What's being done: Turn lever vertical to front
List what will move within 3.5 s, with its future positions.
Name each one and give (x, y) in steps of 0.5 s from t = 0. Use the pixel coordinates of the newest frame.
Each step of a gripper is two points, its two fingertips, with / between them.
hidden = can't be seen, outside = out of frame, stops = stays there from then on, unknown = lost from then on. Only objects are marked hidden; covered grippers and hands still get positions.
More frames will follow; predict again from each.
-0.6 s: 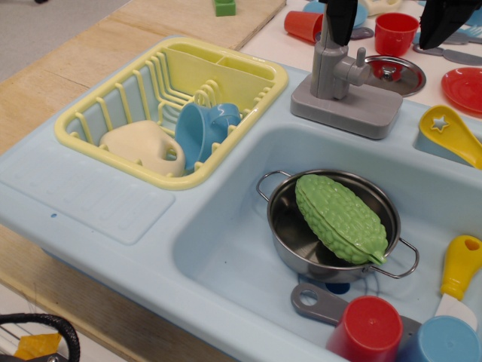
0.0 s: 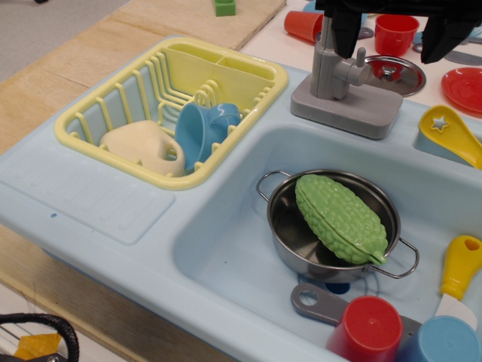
black robot gripper: (345, 58)/(426, 63) (345, 62)/(423, 68) (346, 67)/(419, 74) (350, 68)/(399, 73) (354, 68)/(368, 70) (349, 75)/(364, 77) (325, 106)/(339, 106) (302, 142)/(315, 142)

